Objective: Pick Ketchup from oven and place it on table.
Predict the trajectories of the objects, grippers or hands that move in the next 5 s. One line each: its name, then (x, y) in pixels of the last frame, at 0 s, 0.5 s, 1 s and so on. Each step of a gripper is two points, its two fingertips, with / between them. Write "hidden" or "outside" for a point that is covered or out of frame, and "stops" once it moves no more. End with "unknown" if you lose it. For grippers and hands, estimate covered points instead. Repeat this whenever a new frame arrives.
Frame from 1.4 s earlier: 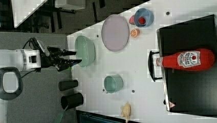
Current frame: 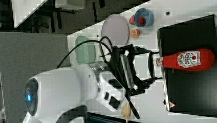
red ketchup bottle: (188, 60) (188, 60) (188, 60) (188, 61) (142, 51) (105, 46) (112, 56) (120, 66) (124, 69) (128, 72) (129, 73)
black two-finger gripper: (151, 51)/(157, 78) (163, 51)/(168, 76) (176, 51)/(178, 73) (188, 51)/(189, 70) (140, 43)/(144, 61) (101, 38)/(107, 55) (109, 49)/(115, 62) (117, 60)/(122, 69) (120, 59)/(126, 69) (122, 57)/(129, 68) (106, 51)/(113, 63)

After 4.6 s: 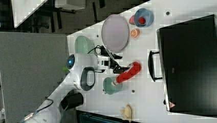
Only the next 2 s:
black two-finger gripper: (122, 57)/(129, 68) (103, 50)/(110, 63) (78, 45)/(87, 58) (65, 42)/(75, 56) (77, 44)/(85, 57)

